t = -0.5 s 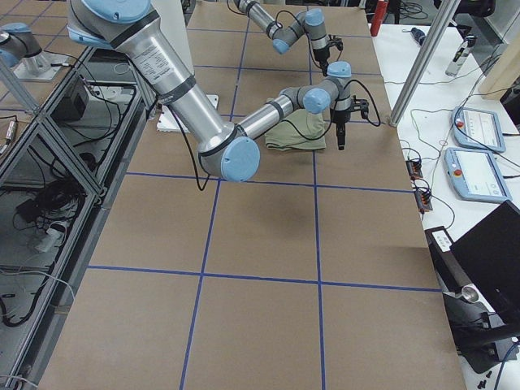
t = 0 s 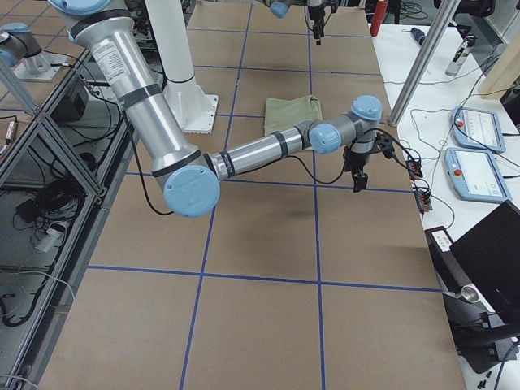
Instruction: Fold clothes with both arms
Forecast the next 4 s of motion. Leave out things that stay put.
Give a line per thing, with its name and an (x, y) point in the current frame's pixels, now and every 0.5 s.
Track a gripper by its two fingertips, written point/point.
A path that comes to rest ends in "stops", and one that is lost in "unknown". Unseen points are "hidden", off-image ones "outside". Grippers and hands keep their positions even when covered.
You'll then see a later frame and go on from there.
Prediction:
robot's left gripper: (322, 39)/(319, 47) (313, 7)/(307, 15) outside outside stops
robot's right gripper: (347, 172)/(356, 191) (324, 234)/(335, 260) (290, 254)/(294, 283) (288, 253)/(291, 282) (288, 253)/(291, 282) (283, 247)/(284, 276) (279, 245)/(280, 274) stops

